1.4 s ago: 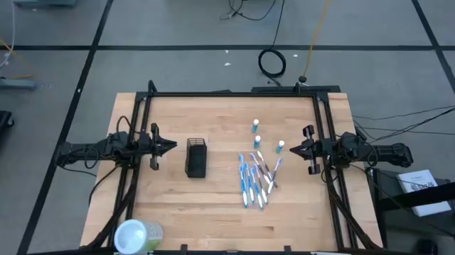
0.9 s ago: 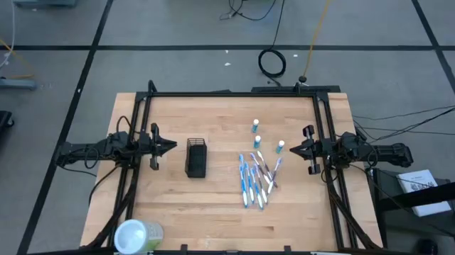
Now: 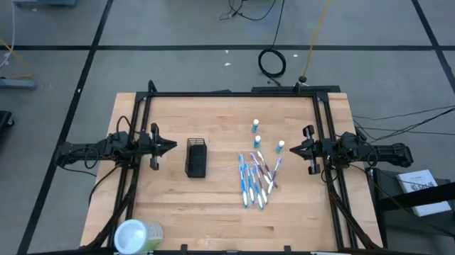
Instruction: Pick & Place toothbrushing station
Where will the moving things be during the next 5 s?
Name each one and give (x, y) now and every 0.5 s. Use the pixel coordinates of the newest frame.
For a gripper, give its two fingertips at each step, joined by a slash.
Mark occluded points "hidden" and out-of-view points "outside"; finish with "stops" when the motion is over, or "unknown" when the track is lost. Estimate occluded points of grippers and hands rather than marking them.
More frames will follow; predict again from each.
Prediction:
robot's right gripper: (289, 152)/(289, 152) (289, 152)/(289, 152) (289, 152)/(289, 152) (289, 152)/(289, 152) (289, 151)/(289, 151) (289, 151)/(289, 151) (282, 153)/(281, 150) (284, 166)/(284, 159) (286, 156)/(290, 151) (282, 151)/(288, 145) (280, 150)/(286, 143)

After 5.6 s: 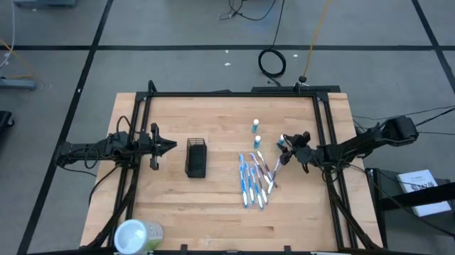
small teal bottle with white cap: (281, 142) (281, 142) (280, 139) (266, 143) (253, 148) (241, 153) (238, 157) (238, 159) stops
robot's left gripper: (177, 143)/(177, 145) (177, 144)/(177, 145) (177, 143)/(177, 145) (177, 143)/(177, 145) (174, 139)/(174, 140) (177, 138)/(177, 139) (194, 137)/(194, 140) (235, 150)/(235, 161) (243, 153)/(243, 165) (240, 154)/(240, 162) (239, 155)/(239, 162)
robot's right gripper: (276, 143)/(283, 137) (276, 141)/(283, 135) (276, 138)/(279, 136) (267, 138)/(269, 134) (245, 152)/(245, 148) (236, 156)/(236, 152) (233, 159)/(233, 155) (234, 162)/(234, 158) stops

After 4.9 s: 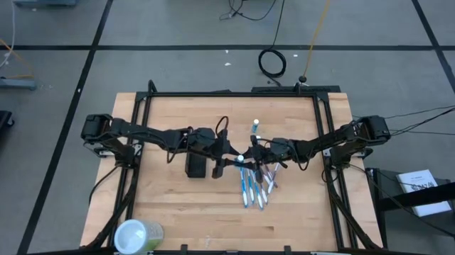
small teal bottle with white cap: (239, 161) (239, 161) (239, 161) (239, 162) (238, 160) (235, 150) (222, 147) (207, 145) (196, 146) (194, 151) (194, 155)
robot's left gripper: (240, 155)/(239, 162) (241, 155)/(241, 162) (242, 155)/(241, 162) (243, 156)/(243, 160) (243, 155)/(243, 159) (229, 141)/(230, 145) (225, 140)/(226, 145) (206, 140)/(207, 144) (190, 141)/(192, 145) (189, 148)/(191, 152) (191, 149)/(193, 152)
robot's right gripper: (235, 164)/(234, 159) (235, 164)/(234, 159) (235, 164)/(234, 159) (235, 164)/(234, 160) (235, 164)/(234, 158) (238, 163)/(237, 152) (241, 163)/(240, 151) stops

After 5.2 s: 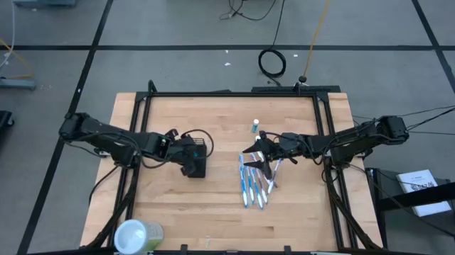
robot's left gripper: (189, 149)/(191, 152) (191, 152)/(193, 155) (190, 150)/(195, 158) (191, 147)/(196, 157) (195, 134)/(198, 144) (189, 126)/(193, 135) (187, 117)/(192, 126) stops
robot's right gripper: (244, 164)/(243, 153) (243, 164)/(243, 153) (244, 164)/(243, 153) (244, 164)/(244, 154) (249, 164)/(249, 154) (262, 144)/(266, 134) (263, 143)/(266, 134) (258, 145)/(259, 137) (254, 155)/(254, 146) (253, 149)/(253, 142) (252, 146)/(252, 143)

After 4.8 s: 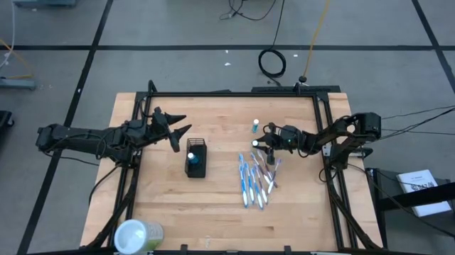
small teal bottle with white cap: (255, 145) (255, 143) (255, 141) (256, 140) (257, 139) (256, 139) (250, 143) (240, 150) (232, 155) stops
robot's left gripper: (187, 116)/(191, 124) (189, 119)/(193, 128) (189, 119)/(193, 128) (190, 121)/(193, 130) (190, 122)/(193, 130) (190, 123)/(193, 132) (190, 123)/(193, 132) (202, 130)/(205, 138) (223, 139)/(225, 148) (230, 147)/(231, 157) (234, 148)/(235, 158)
robot's right gripper: (252, 147)/(253, 142) (252, 146)/(252, 143) (253, 142)/(254, 138) (254, 144)/(256, 138) (254, 144)/(256, 138) (250, 145)/(252, 139) (250, 145)/(251, 141) (233, 155)/(233, 152) (225, 161)/(224, 158) stops

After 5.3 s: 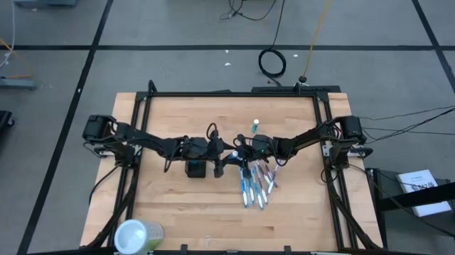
small teal bottle with white cap: (232, 157) (233, 156) (229, 151) (214, 145) (199, 147) (196, 150) (194, 151) (193, 152) (195, 155) stops
robot's left gripper: (235, 148)/(237, 158) (235, 148)/(237, 155) (235, 147)/(236, 151) (212, 136)/(214, 141) (198, 142)/(200, 146) (196, 144)/(198, 148) (195, 145)/(197, 149) (191, 146)/(193, 150) (192, 147)/(194, 152) (191, 145)/(194, 152) (195, 142)/(198, 150)
robot's right gripper: (225, 163)/(224, 159) (225, 163)/(225, 159) (225, 163)/(224, 158) (227, 164)/(227, 156) (231, 158)/(230, 150) (231, 158)/(231, 150) (231, 158)/(231, 150) (231, 158)/(231, 150) (231, 157)/(231, 148) (232, 157)/(232, 149) (240, 146)/(242, 138)

